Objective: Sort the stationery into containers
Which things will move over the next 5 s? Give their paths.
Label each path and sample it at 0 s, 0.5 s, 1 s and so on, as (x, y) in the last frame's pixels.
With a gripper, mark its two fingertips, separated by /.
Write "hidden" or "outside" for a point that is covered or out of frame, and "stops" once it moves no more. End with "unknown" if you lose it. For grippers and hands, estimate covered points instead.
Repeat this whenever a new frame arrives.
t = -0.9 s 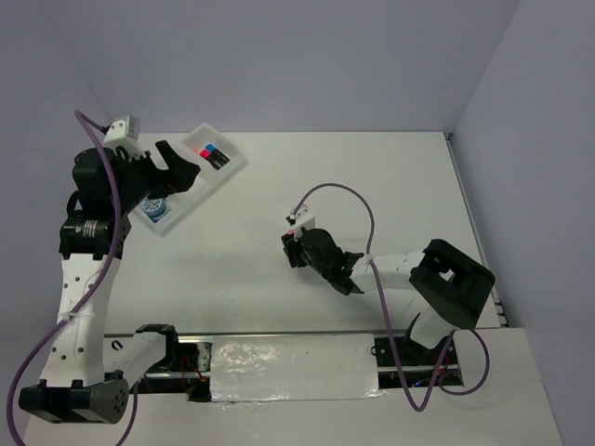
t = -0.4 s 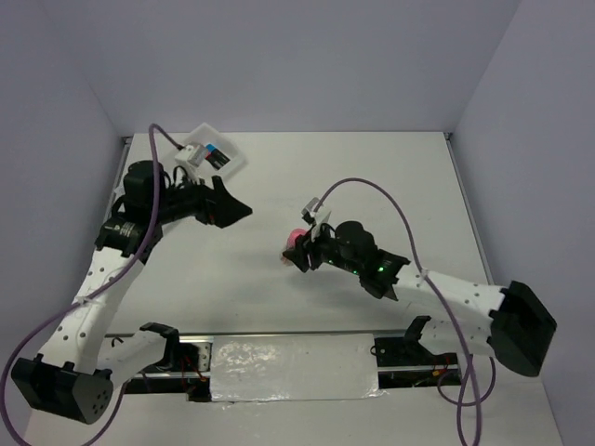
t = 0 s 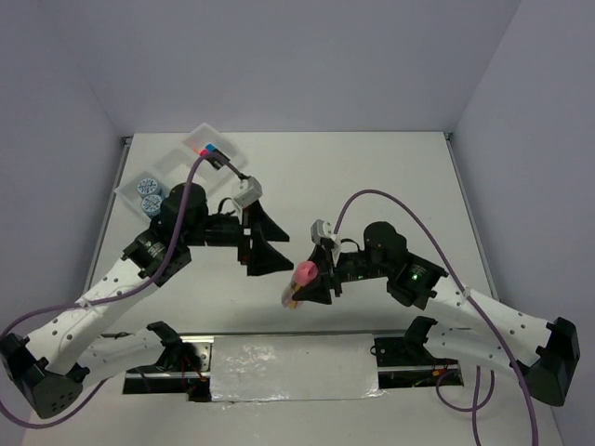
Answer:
clear tube with pink cap: (298, 284) (309, 296) (310, 296) (310, 297) (311, 296) (311, 288) (310, 281) (308, 256) (226, 181) hidden (187, 167)
robot's left gripper: (289, 238)/(293, 264) (314, 265)/(318, 292) (313, 262)/(320, 290) (312, 259)/(319, 290) (295, 263)/(302, 297) (301, 283)/(300, 317) (310, 286)/(308, 310) (306, 270)/(311, 289) (236, 209)/(256, 206) (186, 176)/(201, 163) (179, 180)/(191, 166)
robot's right gripper: (292, 295)/(292, 277) (301, 309)/(299, 291) (303, 308)/(300, 291) (303, 310)/(300, 292) (305, 310)/(301, 290) (306, 303)/(301, 283) (301, 296)/(297, 275) (300, 283)/(303, 246) (343, 215)/(373, 209) (350, 217)/(379, 212) (347, 219)/(375, 213)

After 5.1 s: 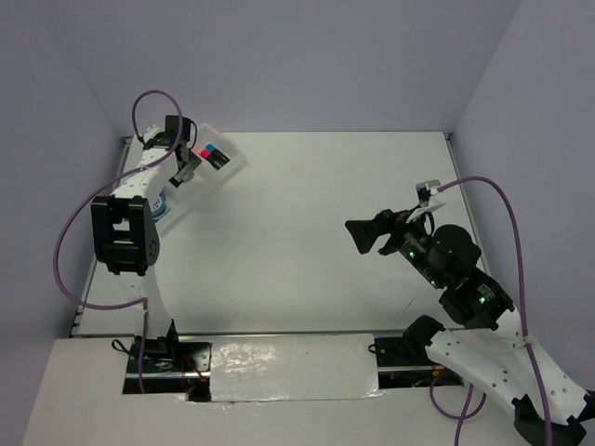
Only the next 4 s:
robot's left gripper: (179, 182)/(192, 168) (181, 183)/(194, 169) (180, 179)/(196, 158) (147, 147)/(177, 128) (122, 225)/(161, 215) (124, 254)/(162, 244) stops
robot's right gripper: (346, 219)/(374, 213) (341, 220)/(370, 214) (341, 221)/(369, 214) (363, 207)/(397, 200) (423, 209)/(464, 209) (429, 237)/(468, 236) (424, 237)/(462, 236) (419, 235)/(457, 234) unknown

